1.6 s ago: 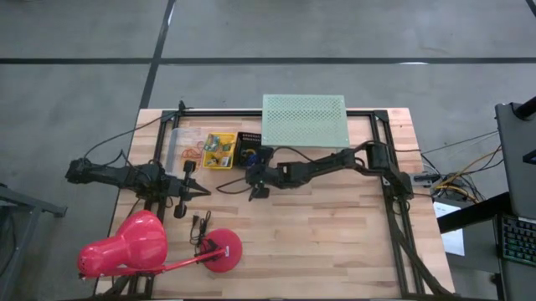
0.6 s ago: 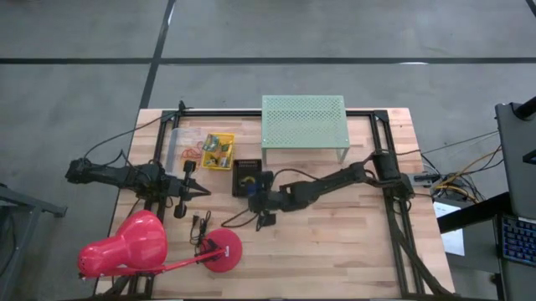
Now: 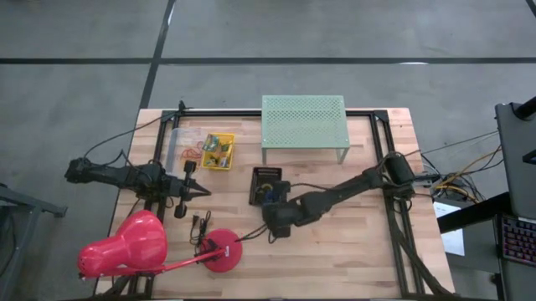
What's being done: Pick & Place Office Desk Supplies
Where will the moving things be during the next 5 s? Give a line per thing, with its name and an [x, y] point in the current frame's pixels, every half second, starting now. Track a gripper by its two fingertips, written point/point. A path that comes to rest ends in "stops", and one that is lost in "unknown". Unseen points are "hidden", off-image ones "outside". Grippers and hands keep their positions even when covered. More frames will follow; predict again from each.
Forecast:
black plastic basket: [265, 186] [284, 187] [303, 188] [316, 169] [328, 146] [339, 122] [336, 119] [333, 116] stops
robot's right gripper: [268, 205]/[268, 205] [287, 212]/[287, 211] [309, 209]/[309, 208] [322, 199]/[322, 198] [339, 170]/[339, 169] [345, 143]/[345, 142] [339, 133]/[339, 133] [337, 133]/[337, 132] [335, 133]/[335, 129] [338, 134]/[339, 127] [340, 146]/[341, 139]

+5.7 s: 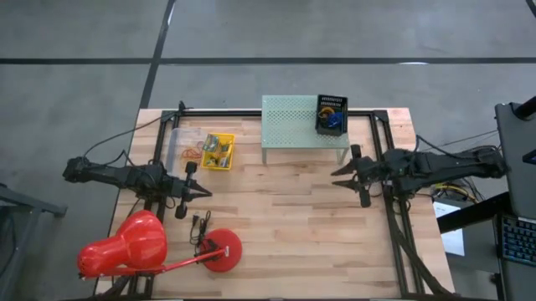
robot's left gripper: [212, 195]/[212, 196] [212, 195]/[212, 196] [212, 195]/[212, 196] [213, 195]/[212, 196] [213, 195]/[212, 196] [213, 195]/[212, 196] [213, 195]/[212, 196] [214, 184]/[214, 185] [222, 179]/[222, 180] [226, 170]/[227, 174] [223, 168]/[226, 180]
robot's right gripper: [332, 182]/[330, 176] [339, 195]/[338, 188] [345, 192]/[344, 184] stops

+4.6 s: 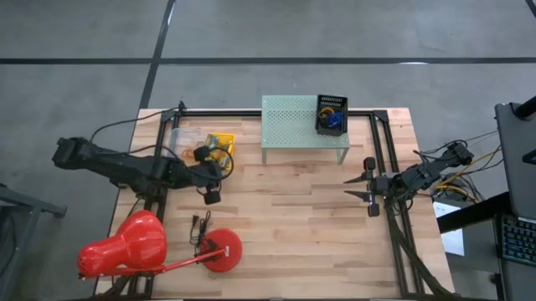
robot's left gripper: [227, 169]/[228, 175] [223, 169]/[226, 181] [222, 163]/[224, 173] [220, 166]/[221, 176] [220, 164]/[221, 171] [222, 165]/[223, 166] [226, 164]/[226, 165] [226, 161]/[226, 161] [228, 164]/[228, 164] [226, 162]/[226, 162] [227, 159]/[227, 159]

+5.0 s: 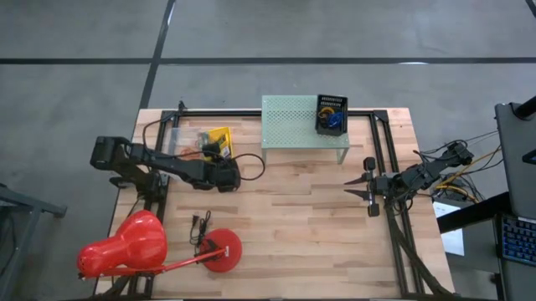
yellow plastic basket: [219, 147] [221, 145] [224, 144] [230, 137] [236, 131] [243, 123] [255, 111] [271, 112] [286, 113] [293, 113] [294, 114]
robot's left gripper: [227, 159]/[227, 159] [227, 158]/[227, 158] [232, 157]/[232, 157] [236, 154]/[236, 154] [238, 148]/[238, 148] [246, 138]/[246, 138] [263, 127]/[263, 127] [283, 127]/[283, 127] [294, 130]/[294, 130] stops

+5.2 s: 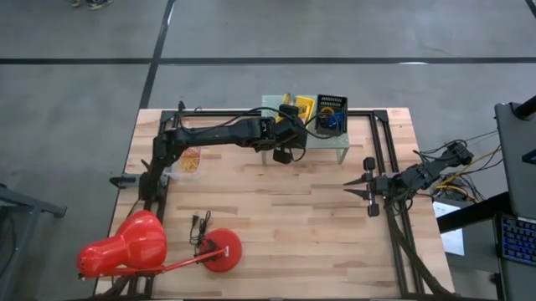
robot's left gripper: [296, 127]/[295, 132] [296, 123]/[294, 134] [283, 127]/[282, 139] [237, 138]/[241, 149] [210, 160]/[215, 170] [194, 177]/[199, 186] [185, 176]/[190, 185] [185, 172]/[191, 181] [187, 169]/[192, 178] [187, 172]/[192, 180] [184, 175]/[189, 181]

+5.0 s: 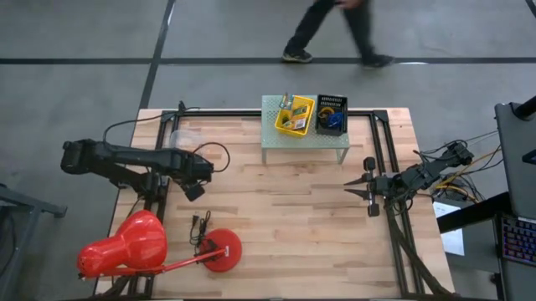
clear plastic container: [180, 154] [178, 157] [178, 159] [187, 157] [207, 149] [217, 136] [228, 123] [239, 108] [248, 104] [255, 103] [261, 108]
robot's left gripper: [184, 175]/[189, 181] [195, 176]/[196, 178] [207, 173]/[207, 173] [212, 170]/[212, 170] [226, 167]/[226, 167] [231, 161]/[231, 161] [238, 154]/[238, 154] [243, 139]/[243, 139] [249, 131]/[249, 131] [255, 131]/[255, 131] [263, 135]/[263, 135]

